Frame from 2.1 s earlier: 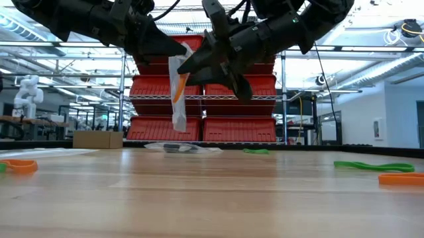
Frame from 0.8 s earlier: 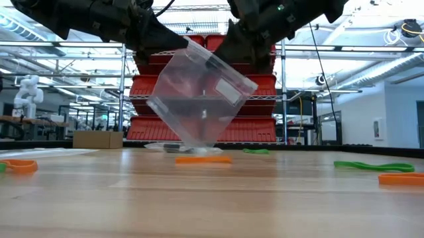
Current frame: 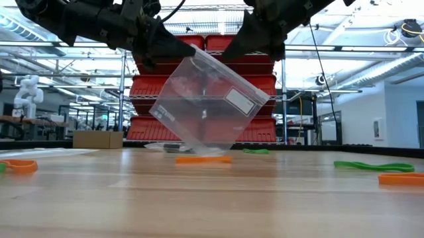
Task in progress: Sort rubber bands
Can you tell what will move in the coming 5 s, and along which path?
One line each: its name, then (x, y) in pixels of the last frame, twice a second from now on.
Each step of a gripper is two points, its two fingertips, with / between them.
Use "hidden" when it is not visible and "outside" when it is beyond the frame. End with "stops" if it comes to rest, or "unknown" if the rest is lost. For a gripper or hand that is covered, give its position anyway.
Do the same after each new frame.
clear plastic zip bag: (208, 102) (208, 102) (193, 100) (175, 96) (172, 92) (176, 85) (168, 73) (166, 67) (184, 85) (200, 96) (217, 107)
robot's left gripper: (194, 53)/(194, 53) (194, 52)/(194, 52) (194, 52)/(194, 52) (194, 51)/(194, 51) (194, 50)/(194, 50) (196, 42)/(196, 42) (197, 38)/(197, 38) (198, 29)/(198, 29) (196, 32)/(196, 32) (202, 54)/(202, 54) (206, 63)/(206, 63)
robot's right gripper: (222, 58)/(223, 58) (221, 70)/(221, 70) (203, 83)/(204, 84) (176, 61)/(183, 69) (171, 75)/(174, 77) (175, 75)/(176, 75) (177, 69)/(178, 70) (157, 45)/(170, 58) (182, 62)/(192, 76) (232, 45)/(237, 60) (268, 34)/(265, 54)

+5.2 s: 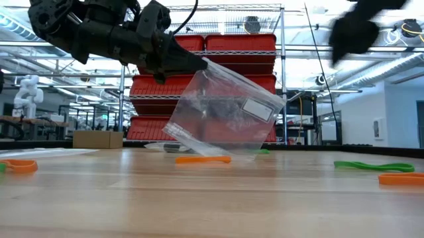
orange rubber band: (409, 179) (413, 175) (405, 164) (322, 111) (246, 43) (242, 63) (245, 64) (248, 65) stops
robot's right gripper: (345, 38)/(331, 67) outside outside (317, 108)/(317, 108) (247, 41)/(247, 41) (245, 54)/(245, 54) (251, 44)/(251, 44) (248, 60)/(248, 60) (253, 67)/(253, 67) (251, 58)/(251, 58) (254, 54)/(254, 54)

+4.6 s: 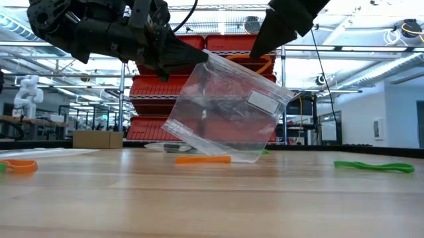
clear plastic zip bag: (227, 107) (227, 107) (227, 107) (227, 107) (226, 108) (225, 110) (219, 114) (213, 110) stops
orange rubber band: (203, 160) (203, 160) (203, 160) (202, 160) (201, 160) (201, 160) (201, 160) (201, 159) (220, 106) (236, 58) (227, 77)
orange rubber band: (249, 63) (250, 63) (242, 83) (233, 102) (229, 115) (233, 121) (229, 128) (223, 124) stops
robot's left gripper: (207, 58)/(207, 58) (207, 58)/(207, 58) (207, 58)/(207, 58) (207, 58)/(207, 58) (207, 58)/(207, 58) (207, 64)/(207, 64) (204, 72)/(204, 72) (199, 64)/(199, 64) stops
robot's right gripper: (251, 56)/(251, 56) (252, 56)/(252, 56) (240, 70)/(240, 70) (226, 66)/(227, 69) (229, 66)/(233, 75) (238, 23)/(239, 44) (214, 145)/(219, 144) (210, 178)/(213, 176) (228, 118)/(228, 118) (240, 51)/(240, 51) (228, 80)/(228, 80)

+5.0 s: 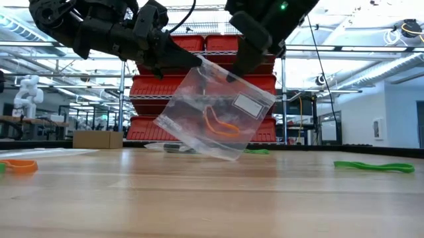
clear plastic zip bag: (215, 108) (211, 108) (208, 106) (193, 112) (179, 118) stops
orange rubber band: (227, 77) (221, 87) (211, 124) (197, 131) (184, 139) stops
orange rubber band: (221, 122) (214, 127) (210, 126) (196, 132) (183, 138) stops
orange rubber band: (17, 166) (17, 166) (17, 166) (17, 166) (17, 166) (24, 165) (34, 163) (42, 162) (47, 164) (49, 164) (62, 161)
robot's left gripper: (200, 62)/(200, 62) (200, 62)/(200, 62) (196, 71)/(196, 71) (168, 71)/(168, 71) (161, 72)/(161, 72) stops
robot's right gripper: (228, 80)/(228, 80) (217, 82)/(223, 85) (216, 60)/(225, 71) (158, 16)/(172, 43) (52, 85)/(84, 101) outside/(42, 145) (25, 159)/(49, 160) (61, 157)/(84, 157) (32, 138)/(63, 142) (28, 162)/(56, 162) (48, 167)/(49, 167)

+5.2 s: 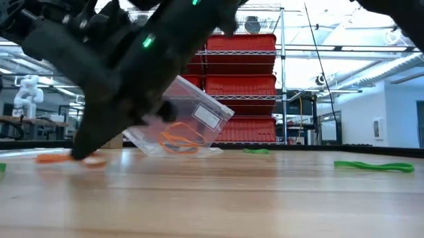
clear plastic zip bag: (176, 119) (177, 116) (177, 113) (177, 112) (176, 112) (176, 112) (176, 112) (176, 112) (176, 112) (171, 112) (166, 111)
orange rubber band: (183, 139) (184, 138) (185, 137) (185, 137) (185, 137) (185, 138) (185, 138) (185, 137) (184, 137) (174, 136) (165, 136)
orange rubber band: (182, 138) (183, 136) (184, 134) (184, 134) (184, 134) (184, 134) (184, 134) (184, 134) (182, 134) (173, 135) (164, 135)
orange rubber band: (71, 159) (132, 117) (194, 75) (214, 71) (218, 67) (215, 65) (215, 69) (214, 70) (196, 81) (181, 105) (166, 129)
robot's right gripper: (77, 153)/(77, 153) (190, 44)/(190, 44) (206, 62)/(206, 62) (215, 71)/(215, 71) (224, 61)/(224, 61) (211, 65)/(211, 65) (221, 69)/(221, 69) (214, 66)/(214, 66) (193, 74)/(193, 74) (174, 73)/(174, 73) (160, 79)/(166, 82)

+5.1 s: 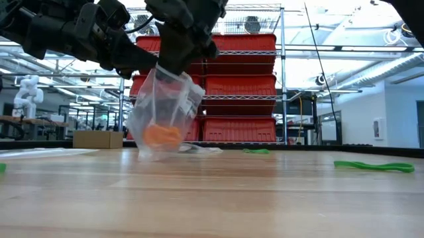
clear plastic zip bag: (165, 111) (163, 111) (163, 120) (170, 134) (175, 142) (179, 150) (181, 153) (183, 154) (178, 154) (174, 153) (174, 153)
orange rubber band: (163, 136) (159, 139) (179, 147) (176, 149) (176, 151) (176, 153) (176, 154) (176, 154) (173, 153) stops
orange rubber band: (162, 136) (158, 139) (179, 147) (176, 149) (176, 151) (176, 153) (176, 154) (176, 154) (173, 153) stops
orange rubber band: (163, 134) (159, 138) (179, 147) (176, 149) (176, 151) (176, 153) (176, 154) (176, 154) (173, 153) stops
robot's left gripper: (162, 63)/(162, 63) (161, 63)/(161, 63) (154, 86)/(154, 86) (168, 98)/(168, 97) (168, 93)/(168, 92) (182, 69)/(179, 61) (146, 117)/(147, 118) (140, 152)/(140, 152) (121, 157)/(121, 157) (144, 107)/(144, 107) (162, 128)/(162, 128)
robot's right gripper: (159, 79)/(167, 82) (192, 26)/(196, 37) (230, 29)/(229, 36) (251, 40)/(248, 43) (276, 85)/(269, 83) (280, 135)/(273, 133) (259, 121)/(259, 120) (245, 123)/(245, 123) (246, 163)/(246, 163) (240, 137)/(240, 137) (188, 150)/(188, 150)

